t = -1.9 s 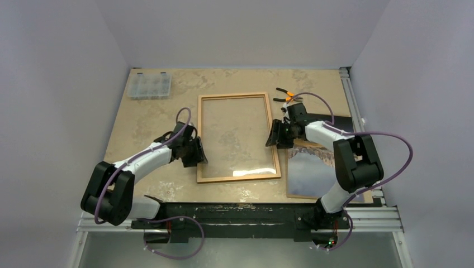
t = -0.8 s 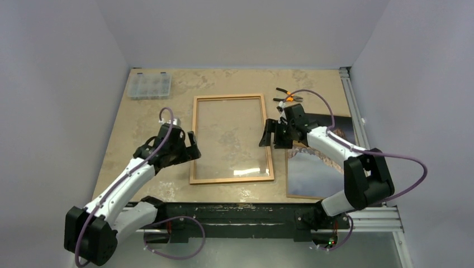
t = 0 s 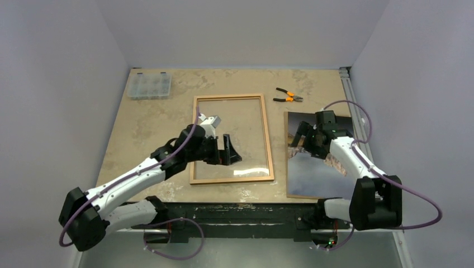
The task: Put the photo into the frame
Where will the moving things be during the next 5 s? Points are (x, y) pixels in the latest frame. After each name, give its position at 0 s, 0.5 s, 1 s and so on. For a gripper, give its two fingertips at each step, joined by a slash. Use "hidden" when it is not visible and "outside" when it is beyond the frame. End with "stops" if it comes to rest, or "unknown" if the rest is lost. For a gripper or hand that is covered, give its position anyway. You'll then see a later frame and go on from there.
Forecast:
robot's left gripper: (225, 156)/(241, 158) (254, 156)/(271, 161) (254, 156)/(271, 161) (256, 157)/(273, 161) (274, 175)/(290, 179) (284, 188)/(300, 190) (283, 191)/(298, 191) (284, 192)/(295, 192) (286, 192)/(294, 192) (290, 192)/(290, 192) (284, 190)/(284, 190)
robot's right gripper: (292, 145)/(310, 154) (305, 154)/(322, 165) (293, 156)/(311, 164) (279, 152)/(297, 159) (275, 148)/(291, 158) (300, 153)/(315, 166) (298, 156)/(314, 168) (287, 153)/(302, 164) (278, 148)/(291, 160) (276, 147)/(288, 160) (279, 150)/(293, 162)

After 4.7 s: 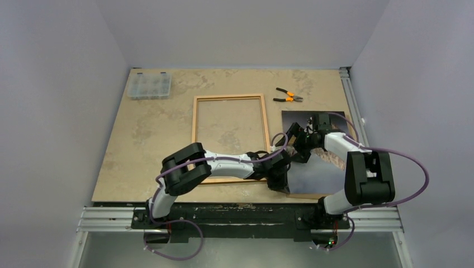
robot's left gripper: (289, 192)/(289, 192) (284, 188)/(284, 188) (280, 183)/(290, 183) (278, 141)/(297, 141) (275, 129)/(293, 127) (281, 129)/(297, 126) (286, 126)/(298, 122) (287, 126)/(295, 123) (290, 125)/(296, 122) (292, 128)/(297, 127) (297, 135)/(300, 134)
robot's right gripper: (276, 147)/(288, 159) (285, 148)/(301, 159) (305, 151)/(321, 165) (304, 156)/(319, 170) (302, 156)/(317, 170) (300, 155)/(315, 169) (297, 154)/(311, 168) (295, 153)/(308, 168) (294, 153)/(306, 167) stops

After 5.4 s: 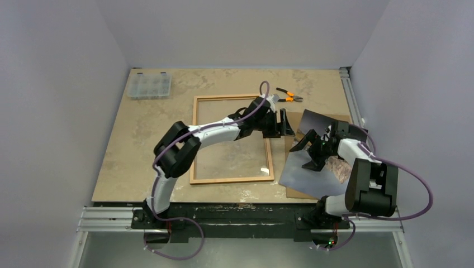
robot's left gripper: (282, 136)/(294, 134) (281, 162)/(293, 163) (280, 170)/(292, 171) (279, 170)/(291, 172) (281, 171)/(294, 173) (286, 173)/(297, 174) (284, 173)/(293, 173) (289, 170)/(295, 170) (285, 173)/(290, 173) (287, 173)/(287, 173) (286, 161)/(286, 161)
robot's right gripper: (290, 153)/(301, 168) (288, 153)/(298, 168) (293, 153)/(305, 167) (308, 153)/(324, 167) (308, 161)/(322, 176) (307, 162)/(321, 177) (306, 162)/(321, 177) (306, 162)/(321, 177) (305, 162)/(320, 177) (302, 160)/(316, 175) (299, 153)/(312, 168)

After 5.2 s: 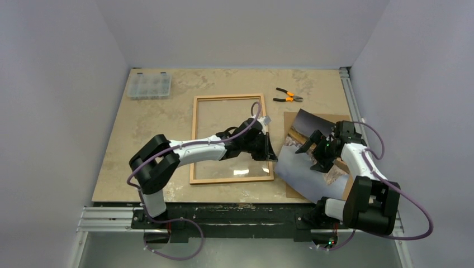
landscape photo with white back: (318, 157) (314, 158) (314, 158) (314, 158) (314, 158) (298, 158) (273, 158) (245, 155) (199, 144) (177, 141) (194, 150)
robot's left gripper: (277, 159)/(277, 159) (253, 162)/(256, 162) (263, 171)/(271, 170) (269, 176)/(276, 175) (275, 173)/(275, 173) (256, 164)/(256, 164) (228, 165)/(228, 165) (208, 136)/(208, 136) (172, 100)/(172, 100) (191, 97)/(191, 97) (250, 126)/(250, 126)
robot's right gripper: (297, 152)/(309, 166) (294, 149)/(306, 162) (292, 156)/(304, 169) (291, 155)/(303, 168) (291, 155)/(303, 168) (293, 150)/(305, 163) (292, 151)/(305, 163) (291, 149)/(304, 162) stops

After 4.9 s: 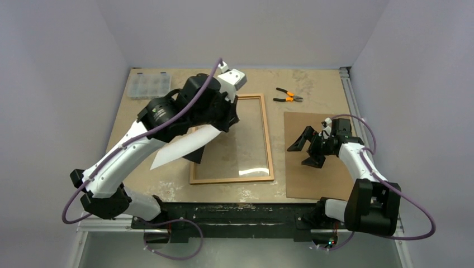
landscape photo with white back: (187, 146) (214, 163) (240, 184) (245, 190) (245, 190) (244, 190) (243, 189) (244, 184) (247, 176) (270, 151) (291, 139)
robot's left gripper: (239, 119)/(239, 119) (273, 150)/(273, 150) (286, 177)/(288, 179) (278, 176)/(295, 186) (229, 169)/(245, 169) (221, 170)/(234, 167) (221, 171)/(234, 168) (220, 170)/(233, 168) (211, 162)/(227, 161) (203, 166)/(219, 166) (226, 170)/(241, 173)
robot's right gripper: (288, 150)/(300, 161) (287, 149)/(299, 161) (285, 148)/(296, 161) (281, 154)/(292, 165) (271, 165)/(279, 174) (267, 170)/(272, 176) (265, 169)/(269, 173) (262, 172)/(262, 173) (263, 159)/(263, 159) (283, 129)/(283, 129) (303, 117)/(303, 117)

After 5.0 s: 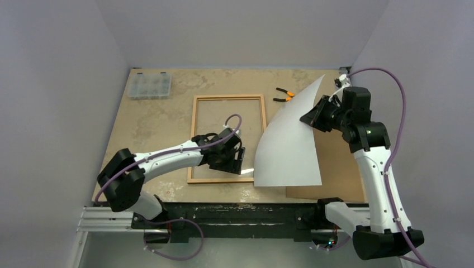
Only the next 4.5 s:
wooden picture frame: (230, 138) (230, 138) (230, 138) (233, 142) (237, 146) stops
landscape photo with white back: (290, 139) (311, 129) (320, 133) (317, 136) (314, 139) (304, 134) (281, 121) (265, 148) (261, 157) (262, 152)
robot's left gripper: (225, 170)/(240, 173) (256, 171)/(270, 175) (270, 175)/(283, 178) (280, 186)/(291, 190) (277, 183)/(294, 189) (247, 155)/(262, 155) (208, 141)/(226, 139) (204, 146)/(222, 144) stops
robot's right gripper: (302, 118)/(302, 118) (325, 108)/(325, 108) (333, 112)/(333, 112) (332, 114)/(332, 114) (328, 115)/(328, 115) (311, 111)/(311, 111) (291, 97)/(291, 97) (281, 127)/(281, 127) (284, 139)/(284, 139) (284, 136)/(284, 136)

